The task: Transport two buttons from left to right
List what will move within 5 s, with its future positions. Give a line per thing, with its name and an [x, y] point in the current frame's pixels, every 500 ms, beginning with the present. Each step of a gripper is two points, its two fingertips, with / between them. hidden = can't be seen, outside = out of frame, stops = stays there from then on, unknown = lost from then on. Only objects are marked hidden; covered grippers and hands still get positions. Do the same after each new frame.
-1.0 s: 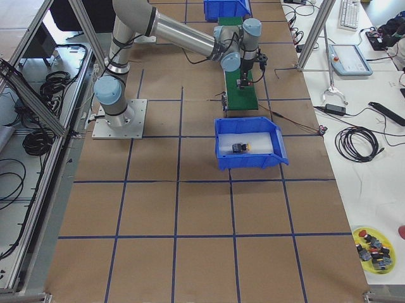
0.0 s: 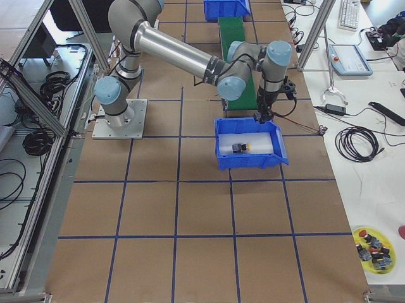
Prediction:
red-capped push button: [263, 117] [264, 128] [264, 137] [262, 140] stops
robot's right gripper: [260, 117]/[262, 124] [264, 130]/[266, 138] [260, 137]/[263, 144] [258, 140]/[260, 147] [258, 140]/[261, 148] [260, 131]/[264, 147] [250, 102]/[254, 118] [226, 69]/[224, 85] [217, 50]/[214, 65] [213, 42]/[210, 54] [212, 42]/[209, 54]

